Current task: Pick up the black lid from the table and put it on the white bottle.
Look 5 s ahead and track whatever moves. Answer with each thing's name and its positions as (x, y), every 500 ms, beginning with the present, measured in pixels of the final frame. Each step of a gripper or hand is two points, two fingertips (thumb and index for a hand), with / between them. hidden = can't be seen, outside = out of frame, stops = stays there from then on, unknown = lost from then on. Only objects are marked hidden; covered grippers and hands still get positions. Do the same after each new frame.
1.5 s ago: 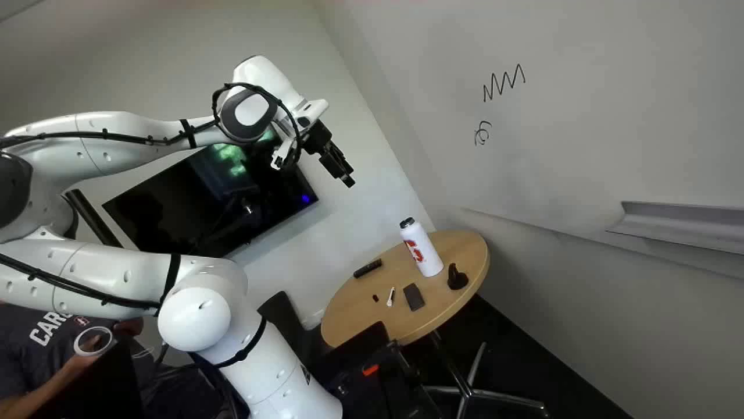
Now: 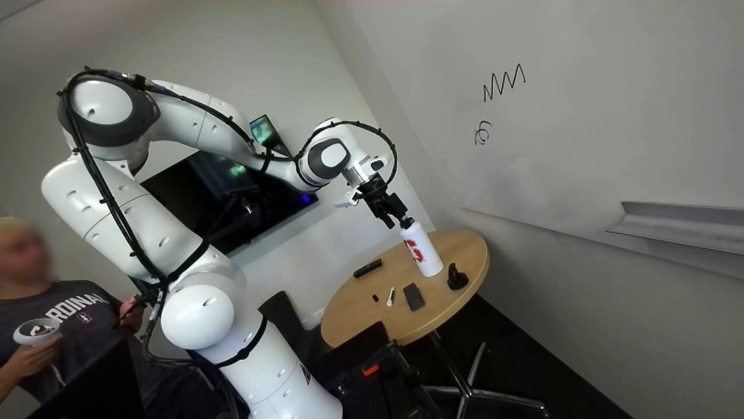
black lid: (457, 277) (457, 277) (457, 277) (457, 277) (457, 277) (457, 277) (457, 277) (457, 277) (450, 265) (429, 240) (402, 218)
human hand on the left: (42, 336)/(60, 346) (88, 350)/(108, 354) (126, 352)/(142, 358) (138, 356)/(154, 361) (142, 360)/(156, 366) (142, 365)/(156, 370) (142, 365)/(155, 372) (130, 356)/(145, 363) (108, 329)/(126, 335) (99, 301)/(118, 307) (108, 279)/(124, 287)
gripper: (408, 227)/(393, 227) (413, 227)/(396, 228) (439, 239)/(417, 246) (449, 247)/(426, 256) (458, 257)/(434, 264) (462, 262)/(438, 268) (463, 268)/(442, 273) (458, 272)/(451, 273) (454, 262)/(449, 263) (428, 233)/(423, 235) (401, 212)/(396, 215)

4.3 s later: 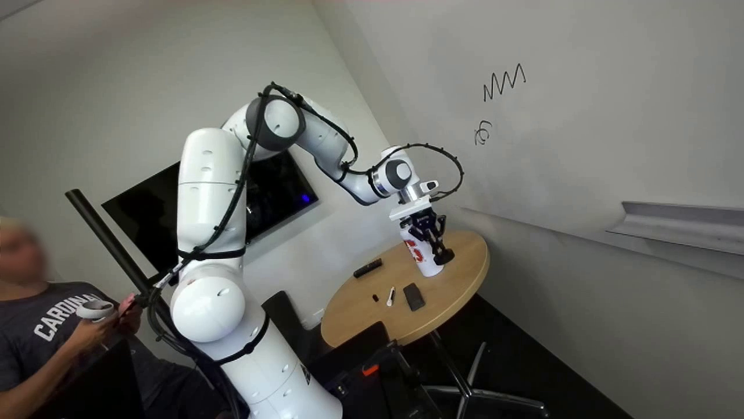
black lid: (442, 253) (414, 225) (391, 215) (390, 215) (390, 214) (394, 212) (401, 212) stops
human hand on the left: (98, 312)/(117, 318) (102, 288)/(118, 294) (120, 272)/(136, 282) (116, 309)/(131, 317) (115, 341)/(129, 347) (126, 339)/(141, 347) (132, 346)/(146, 353) (130, 346)/(143, 354) (121, 345)/(134, 353) (120, 345)/(133, 353) (107, 336)/(123, 341)
gripper: (442, 248)/(436, 249) (413, 219)/(408, 221) (390, 210)/(386, 213) (388, 209)/(384, 212) (388, 207)/(384, 210) (393, 207)/(389, 210) (400, 206)/(396, 208) (405, 208)/(401, 210) (401, 209)/(397, 211) stops

